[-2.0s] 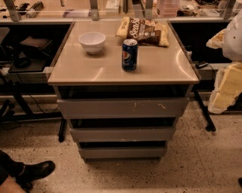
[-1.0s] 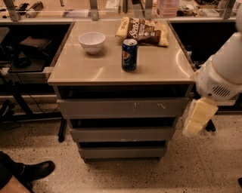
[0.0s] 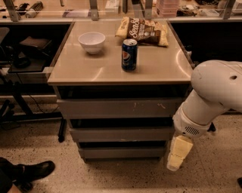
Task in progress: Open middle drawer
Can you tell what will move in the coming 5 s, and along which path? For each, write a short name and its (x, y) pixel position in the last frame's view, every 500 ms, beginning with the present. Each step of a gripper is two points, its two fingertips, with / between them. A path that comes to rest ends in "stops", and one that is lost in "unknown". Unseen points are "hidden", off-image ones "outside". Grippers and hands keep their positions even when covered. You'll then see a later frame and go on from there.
robot gripper: (174, 118)/(172, 169) (170, 113)/(160, 161) (169, 108)/(154, 154) (165, 105)/(148, 152) (155, 106)/(136, 153) (147, 107)/(128, 154) (144, 108)/(125, 156) (138, 114)/(121, 163) (134, 116)/(119, 166) (139, 116)/(125, 164) (142, 115)/(129, 162)

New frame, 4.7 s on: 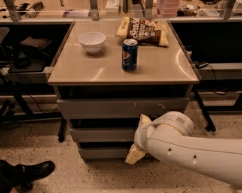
robot gripper: (142, 115)/(129, 162) (142, 114)/(129, 162) (144, 114)/(132, 159) (147, 114)/(136, 156) (148, 115)/(137, 156) (149, 117)/(138, 157) (152, 118)/(141, 156) (155, 119)/(144, 155) (153, 120)/(142, 153) (149, 119)/(139, 149) (147, 121)/(138, 147)

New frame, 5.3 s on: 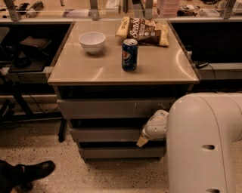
gray drawer: (123, 130) (122, 131) (122, 132) (121, 134) (122, 135) (122, 136) (123, 137) (123, 139) stops
robot gripper: (146, 123)/(139, 146) (143, 132)/(141, 140) (143, 132)/(142, 140) (143, 133)/(142, 142) (144, 135)/(142, 143) (146, 136)/(143, 145) (147, 138)/(143, 147) (149, 140)/(145, 150) (149, 141)/(145, 151) (150, 142)/(146, 152) (150, 143)/(147, 153)

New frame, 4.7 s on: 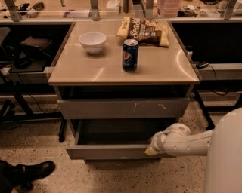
gray drawer: (123, 140) (123, 141) (123, 141) (123, 141) (123, 142) (123, 142) (123, 143) (123, 144) (123, 145) (123, 146) (122, 147)
robot gripper: (150, 142)/(146, 152) (151, 144)/(148, 154) (151, 145)/(148, 154) (151, 145)/(149, 154) (152, 147)/(149, 155) (152, 147)/(149, 156) (152, 148)/(150, 157) (153, 150)/(150, 159) (153, 152)/(151, 162) (154, 154)/(152, 164) (154, 156)/(152, 166)

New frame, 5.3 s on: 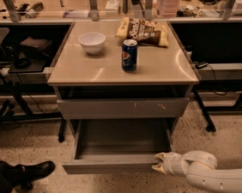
gray drawer: (122, 147) (122, 148) (123, 148) (123, 149) (123, 151) (123, 151) (123, 152) (123, 154) (123, 154) stops
robot gripper: (155, 156)/(152, 167) (155, 157)/(152, 167) (156, 157)/(152, 167) (157, 160)/(154, 170) (157, 162)/(155, 173) (157, 164)/(154, 174) (157, 165)/(154, 175) (158, 168)/(155, 178) (158, 168)/(155, 179) (159, 171)/(156, 182) (160, 171)/(156, 185)

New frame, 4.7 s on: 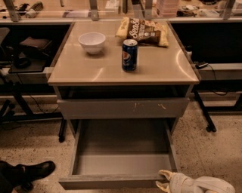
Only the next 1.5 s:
robot gripper: (159, 172)/(156, 182) (160, 170)/(156, 186) (160, 168)/(155, 189) (161, 167)/(155, 191)

